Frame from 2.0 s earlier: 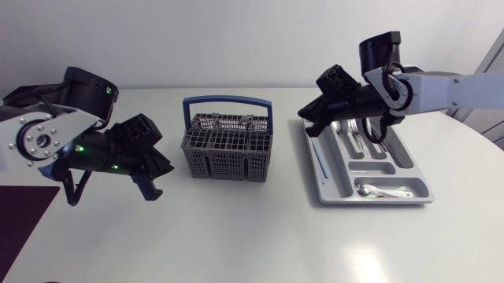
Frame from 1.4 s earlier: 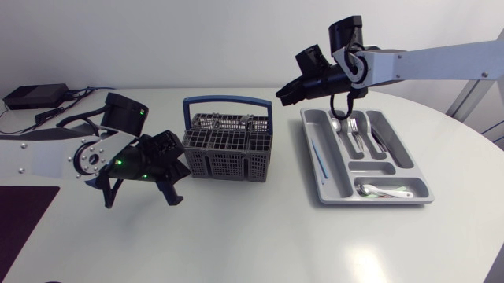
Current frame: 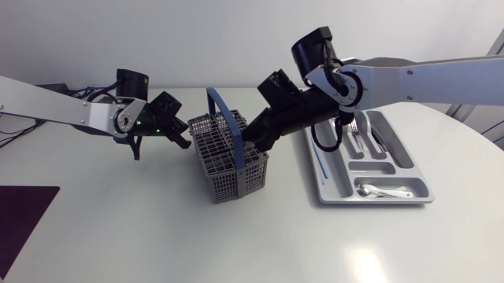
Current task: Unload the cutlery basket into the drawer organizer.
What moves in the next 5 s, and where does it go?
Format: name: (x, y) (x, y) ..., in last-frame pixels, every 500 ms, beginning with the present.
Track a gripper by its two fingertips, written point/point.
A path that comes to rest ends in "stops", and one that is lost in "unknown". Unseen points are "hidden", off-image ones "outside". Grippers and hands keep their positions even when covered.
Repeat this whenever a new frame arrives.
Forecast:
gray cutlery basket with blue handle: (229, 153) (229, 153) (229, 153) (229, 153) (217, 153) (217, 153) (217, 153) (217, 153) (215, 157) (209, 171) (207, 177)
small metal spoon: hidden hidden hidden hidden (232, 153) (232, 153) (232, 153) (232, 153) (229, 159) (222, 176) (218, 184)
robot's left gripper: (187, 130)/(188, 131) (162, 123)/(176, 140) (168, 140)/(183, 155) (183, 129)/(189, 133) (194, 121)/(199, 123) (153, 119)/(167, 130) (169, 168)/(176, 181) (181, 184)/(184, 191) (180, 191)/(183, 198) (173, 179)/(177, 186) (156, 191)/(159, 198)
robot's right gripper: (239, 139)/(239, 139) (268, 120)/(274, 115) (272, 134)/(274, 133) (266, 160)/(266, 160) (253, 165)/(253, 165) (269, 131)/(269, 131) (260, 109)/(260, 109) (250, 108)/(250, 108) (245, 118)/(245, 118) (249, 141)/(249, 141) (264, 126)/(264, 126)

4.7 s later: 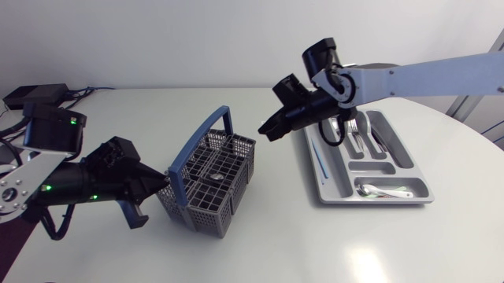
gray cutlery basket with blue handle: (207, 178) (207, 177) (207, 179) (208, 184) (212, 183) (212, 184) (215, 190) stops
small metal spoon: (218, 185) (218, 184) (213, 188) (202, 198) (204, 196) (202, 197) (202, 201) stops
robot's left gripper: (166, 183)/(170, 190) (157, 204)/(159, 211) (160, 196)/(163, 201) (158, 193)/(161, 198) (159, 184)/(162, 189) (161, 180)/(164, 184) (166, 179)/(171, 185) (122, 166)/(136, 190) (160, 199)/(175, 210) (165, 194)/(183, 196) (180, 204)/(198, 206)
robot's right gripper: (259, 134)/(259, 134) (259, 137)/(259, 137) (254, 146)/(254, 146) (255, 167)/(255, 167) (272, 161)/(272, 161) (266, 175)/(266, 175) (279, 190)/(279, 190) (294, 181)/(302, 170) (296, 188)/(306, 175) (298, 194)/(308, 181) (298, 199)/(308, 185)

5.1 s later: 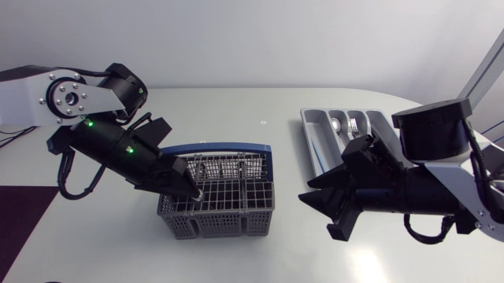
gray cutlery basket with blue handle: (216, 193) (217, 191) (219, 189) (213, 184) (206, 180) (203, 177) stops
small metal spoon: (202, 203) (202, 202) (206, 197) (201, 191) (195, 188) (191, 186) stops
robot's left gripper: (182, 201)/(199, 203) (192, 198)/(200, 198) (202, 195)/(203, 195) (194, 187)/(195, 187) (189, 185)/(189, 185) (161, 187)/(184, 192) (148, 158)/(164, 190) (156, 162)/(163, 204) (156, 171)/(161, 212) (163, 179)/(178, 191) (164, 177)/(180, 179)
robot's right gripper: (298, 200)/(308, 186) (299, 201)/(309, 187) (298, 205)/(308, 191) (296, 207)/(306, 193) (296, 207)/(306, 192) (295, 204)/(306, 190) (290, 207)/(300, 192) (289, 206)/(299, 192) (289, 206)/(299, 192) (290, 204)/(300, 189) (294, 204)/(304, 189)

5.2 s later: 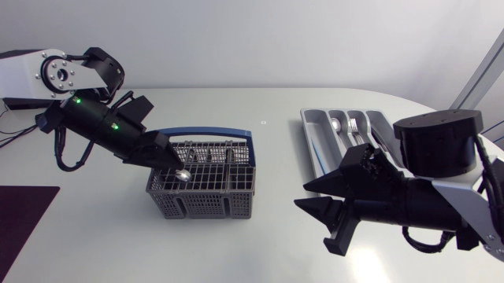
gray cutlery basket with blue handle: (202, 175) (202, 174) (201, 173) (196, 172) (187, 169) (183, 166) stops
small metal spoon: (190, 186) (190, 184) (189, 182) (184, 179) (174, 176) (166, 172) (163, 168) (155, 158) (148, 145) (175, 150) (201, 178)
robot's left gripper: (168, 174)/(183, 174) (176, 175)/(185, 174) (184, 176)/(189, 175) (179, 170)/(180, 170) (171, 173)/(172, 173) (160, 161)/(161, 161) (155, 161)/(155, 161) (141, 147)/(141, 147) (127, 133)/(127, 133) (157, 143)/(157, 143) (188, 177)/(188, 177)
robot's right gripper: (294, 205)/(304, 189) (295, 206)/(305, 191) (295, 208)/(306, 193) (296, 210)/(307, 195) (296, 210)/(307, 195) (296, 210)/(307, 195) (296, 210)/(307, 195) (296, 210)/(307, 195) (295, 204)/(305, 188) (288, 172)/(299, 154) (264, 172)/(270, 152)

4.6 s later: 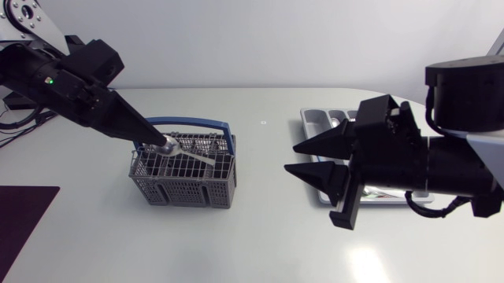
small metal spoon: (182, 153) (206, 184) (229, 216) (247, 213) (262, 205) (269, 203) (270, 203) (272, 202) (273, 204) (277, 206) (296, 204)
robot's left gripper: (165, 148)/(165, 148) (191, 184)/(191, 184) (186, 238)/(186, 238) (208, 237)/(208, 237) (227, 217)/(227, 217) (235, 219)/(235, 219) (235, 219)/(235, 219) (236, 218)/(236, 218) (235, 222)/(235, 222) (251, 199)/(230, 229) (242, 161)/(218, 209)
robot's right gripper: (282, 170)/(292, 150) (261, 173)/(267, 152) (255, 183)/(255, 165) (258, 207)/(253, 194) (261, 208)/(256, 197) (264, 207)/(259, 199) (265, 214)/(259, 207) (262, 216)/(259, 211) (260, 218)/(260, 218) (263, 224)/(263, 224) (284, 208)/(284, 208)

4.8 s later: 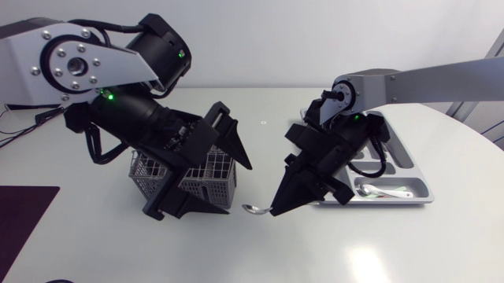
small metal spoon: (280, 206) (319, 200) (358, 194) (381, 191) stops
robot's left gripper: (250, 176)/(224, 222) (220, 134)/(207, 180) (177, 107)/(172, 150) (156, 101)/(155, 143) (153, 102)/(152, 144) (152, 105)/(151, 148) (154, 105)/(152, 149) (112, 96)/(115, 141) (121, 148)/(122, 188) (142, 163)/(144, 193) (152, 175)/(153, 196)
robot's right gripper: (272, 217)/(272, 217) (312, 196)/(312, 195) (361, 196)/(361, 196) (378, 195)/(378, 195) (381, 192)/(381, 191) (373, 195)/(372, 193) (384, 197)/(376, 175) (369, 183)/(359, 149) (261, 164)/(261, 161) (224, 169)/(224, 168) (224, 171)/(224, 171)

